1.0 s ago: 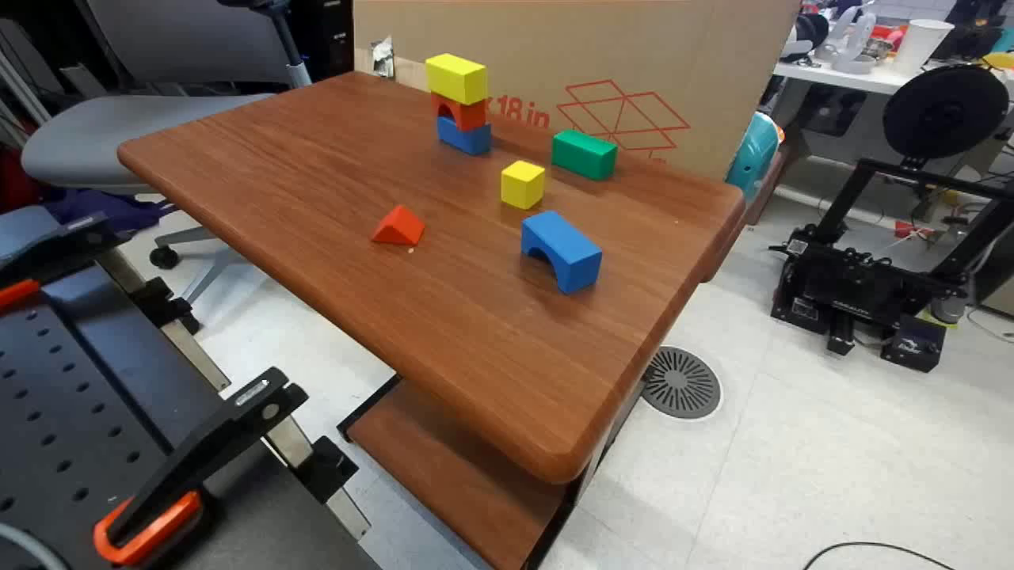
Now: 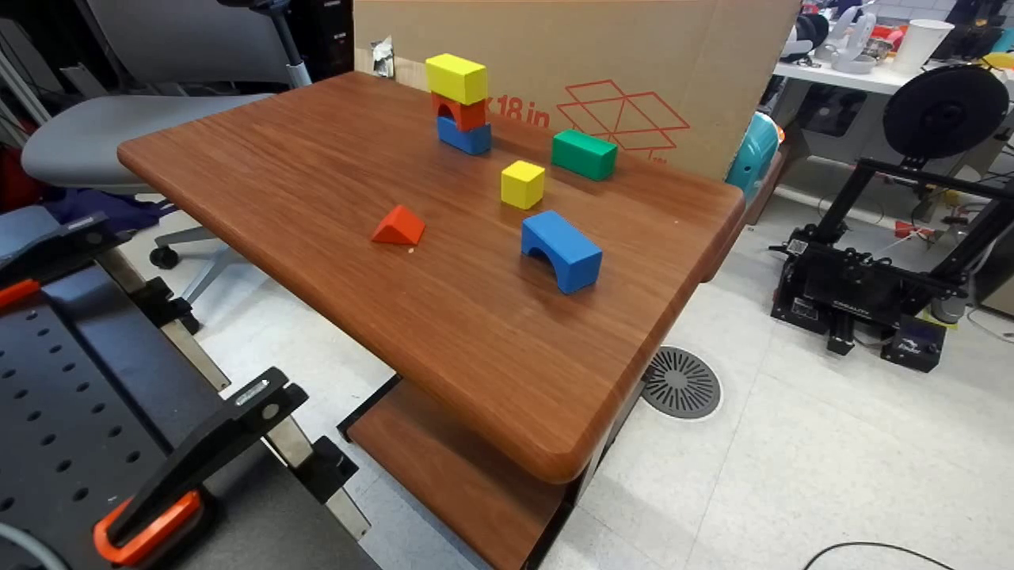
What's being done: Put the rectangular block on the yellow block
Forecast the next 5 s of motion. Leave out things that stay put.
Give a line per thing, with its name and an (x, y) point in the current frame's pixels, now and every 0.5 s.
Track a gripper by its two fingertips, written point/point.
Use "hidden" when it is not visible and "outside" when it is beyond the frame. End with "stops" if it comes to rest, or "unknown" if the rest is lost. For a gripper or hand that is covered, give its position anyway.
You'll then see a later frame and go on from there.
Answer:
blue arch block: (561, 250) (561, 250) (561, 250) (561, 250) (561, 250) (561, 250) (562, 252) (571, 252) (575, 180) (527, 55) hidden
black robot gripper: outside outside outside (505, 7)/(568, 32) (526, 112)/(600, 163) (539, 193)/(616, 259) (541, 219)/(612, 289) (548, 219)/(604, 279) (552, 147)/(612, 207) (508, 40)/(559, 75) outside

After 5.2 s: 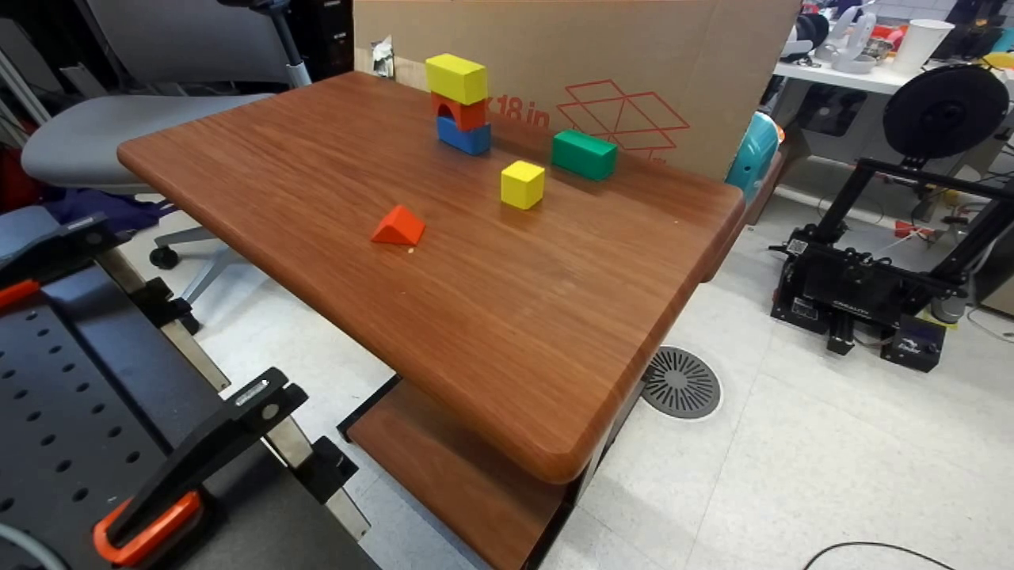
blue arch block: hidden hidden hidden (455, 24) (453, 29) (451, 35) (450, 42) stops
black robot gripper: outside outside outside (439, 7)/(482, 41) (435, 12)/(479, 46) (431, 17)/(476, 51) (427, 27)/(483, 54) outside outside outside outside

